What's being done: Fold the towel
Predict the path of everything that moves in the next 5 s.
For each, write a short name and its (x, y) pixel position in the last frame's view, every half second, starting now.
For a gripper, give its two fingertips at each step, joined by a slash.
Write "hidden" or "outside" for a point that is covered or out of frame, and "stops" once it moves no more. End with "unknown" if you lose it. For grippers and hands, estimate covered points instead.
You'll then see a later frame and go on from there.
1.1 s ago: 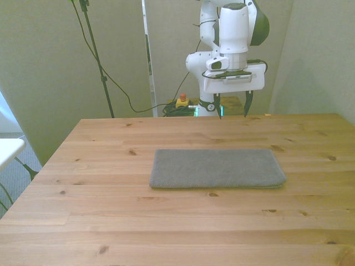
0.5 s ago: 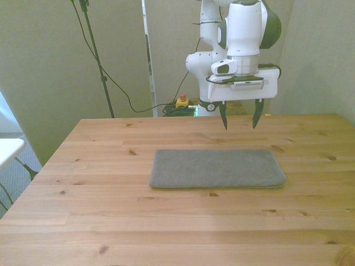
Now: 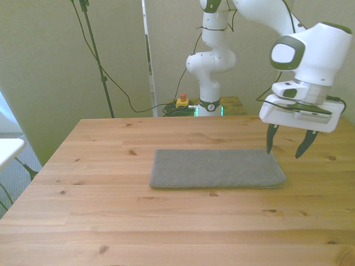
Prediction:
gray towel: (216, 168) (216, 168) (216, 168) (216, 168) (216, 168) (216, 168) (216, 167) (209, 162) (195, 158) (186, 156) (185, 162)
gripper: (270, 151)/(296, 155) (271, 154)/(293, 163) (265, 157)/(286, 166) (250, 156)/(269, 168) (246, 158)/(264, 168) (251, 162)/(262, 167) (258, 160)/(259, 160) (247, 138)/(247, 138) (208, 125)/(208, 125) (176, 125)/(177, 125) (179, 143)/(180, 143)

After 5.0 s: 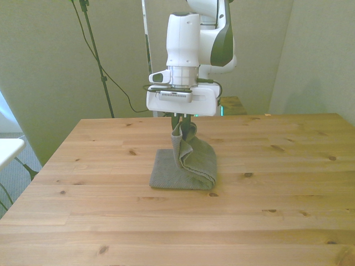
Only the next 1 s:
gripper: (179, 143)/(180, 143) (178, 144)/(178, 144) (172, 140)/(181, 140)

